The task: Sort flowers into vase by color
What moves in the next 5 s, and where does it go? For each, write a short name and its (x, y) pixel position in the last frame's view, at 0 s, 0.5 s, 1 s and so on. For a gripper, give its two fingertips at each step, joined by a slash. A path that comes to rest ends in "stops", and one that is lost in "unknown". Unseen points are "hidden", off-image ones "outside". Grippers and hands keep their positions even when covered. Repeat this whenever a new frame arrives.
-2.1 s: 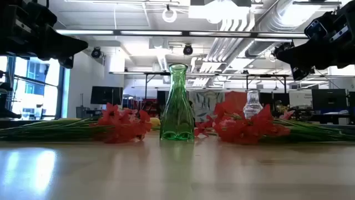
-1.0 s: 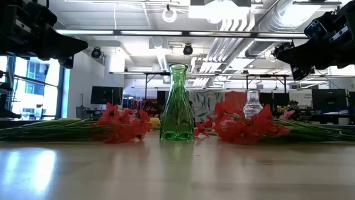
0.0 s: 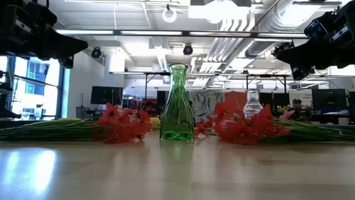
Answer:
small red flower sprig: (244, 125) (244, 125) (244, 125) (244, 125) (244, 125) (244, 125) (244, 125) (240, 116) (218, 56) (235, 30) (242, 33)
robot's left gripper: (88, 47)/(88, 47) (88, 47)/(88, 47) (88, 46)/(88, 46) (88, 45)/(88, 45) (88, 45)/(88, 45) (94, 40)/(94, 40) stops
robot's right gripper: (278, 58)/(278, 58) (278, 58)/(278, 58) (278, 58)/(278, 58) (278, 57)/(278, 57) (272, 37)/(272, 37) (284, 105)/(285, 106) (273, 122)/(276, 122) (269, 129)/(269, 129) (223, 58)/(223, 58) (239, 34)/(239, 34) (238, 41)/(238, 41)

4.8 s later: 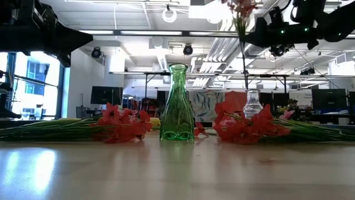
small red flower sprig: (242, 29) (242, 42) (241, 55) (241, 68) (249, 40) (250, 61) (250, 66) stops
robot's left gripper: (94, 40)/(94, 40) (94, 41)/(94, 41) (94, 41)/(94, 41) (94, 41)/(94, 41) (95, 34)/(95, 34) (100, 38)/(100, 38) (104, 41)/(104, 41) (117, 36)/(117, 36) (88, 42)/(88, 42) outside outside
robot's right gripper: (241, 40)/(241, 40) (238, 40)/(238, 40) (242, 51)/(242, 51) (244, 58)/(249, 59) (246, 16)/(250, 17) (248, 48)/(253, 47) (260, 43)/(272, 46) (258, 32)/(263, 40) (242, 32)/(236, 44) (246, 26)/(239, 39) (246, 25)/(239, 37)

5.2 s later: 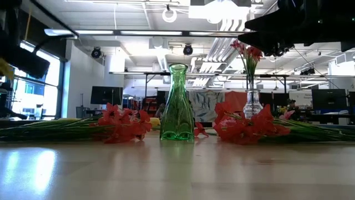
yellow tulip: (36, 124) (39, 118) hidden (189, 10) (189, 12) (187, 19) (177, 39) (178, 55) stops
robot's left gripper: outside outside outside outside outside outside (161, 26)/(162, 22) (81, 58)/(80, 53) (27, 84)/(27, 83) (30, 91)/(32, 93) (24, 103)/(27, 106)
robot's right gripper: (245, 26)/(239, 38) (244, 29)/(239, 40) (243, 29)/(239, 40) (243, 26)/(239, 38) (243, 26)/(239, 37) (243, 22)/(239, 34) (243, 22)/(239, 34) (242, 23)/(239, 36) (250, 74)/(250, 78) (251, 83)/(253, 88) (251, 83)/(252, 88)

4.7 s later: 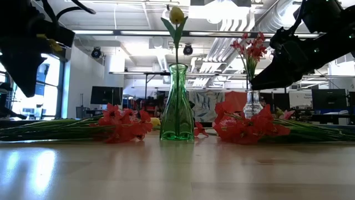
long-stemmed pink flower spray: (86, 127) (86, 127) (86, 127) (86, 127) (99, 76) (95, 8) (143, 8) (181, 10) (181, 21) (181, 25) (182, 29)
robot's left gripper: (29, 91)/(32, 94) (11, 122)/(14, 126) (6, 133)/(8, 136) (8, 136)/(9, 136) (65, 84)/(65, 84) outside outside outside (185, 8)/(185, 8) (183, 19)/(183, 17) (181, 18)/(184, 13)
robot's right gripper: (252, 83)/(253, 88) (251, 83)/(252, 88) (249, 79)/(251, 85) (250, 79)/(251, 85) (249, 79)/(251, 85) (245, 69)/(247, 77) stops

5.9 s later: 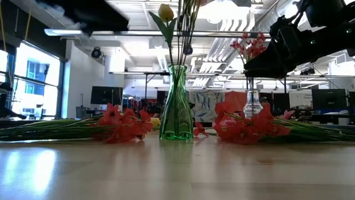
long-stemmed pink flower spray: (185, 37) (185, 37) (185, 37) (185, 37) (185, 37) (185, 37) (185, 37) (186, 37) (186, 37) (192, 38) (199, 40)
red flower bunch: (80, 130) (80, 130) (80, 130) (82, 130) (85, 129) (60, 128) (50, 111) (64, 69) (78, 26) hidden hidden
robot's left gripper: (129, 30)/(129, 24) outside outside outside (6, 127)/outside outside outside outside (96, 21)/(96, 21) outside outside
robot's right gripper: (245, 67)/(246, 74) (244, 67)/(246, 74) (243, 67)/(246, 73) (243, 68)/(246, 73) (244, 70)/(247, 74) (245, 72)/(248, 77) (245, 72)/(248, 76) (245, 73)/(248, 78) (252, 41)/(244, 54) outside outside

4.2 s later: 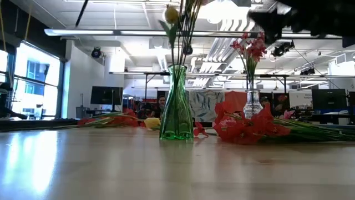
long-stemmed pink flower spray: (186, 37) (196, 39) (199, 42) stops
red flower bunch: (83, 9) hidden hidden hidden hidden hidden hidden hidden hidden (259, 41) (258, 51)
robot's left gripper: outside outside outside outside outside outside outside outside outside (111, 25)/(114, 26) (113, 33)/(117, 34)
robot's right gripper: outside/(249, 13) outside outside outside outside outside outside outside (239, 34)/(239, 34) (252, 63)/(252, 63) (247, 77)/(249, 78)

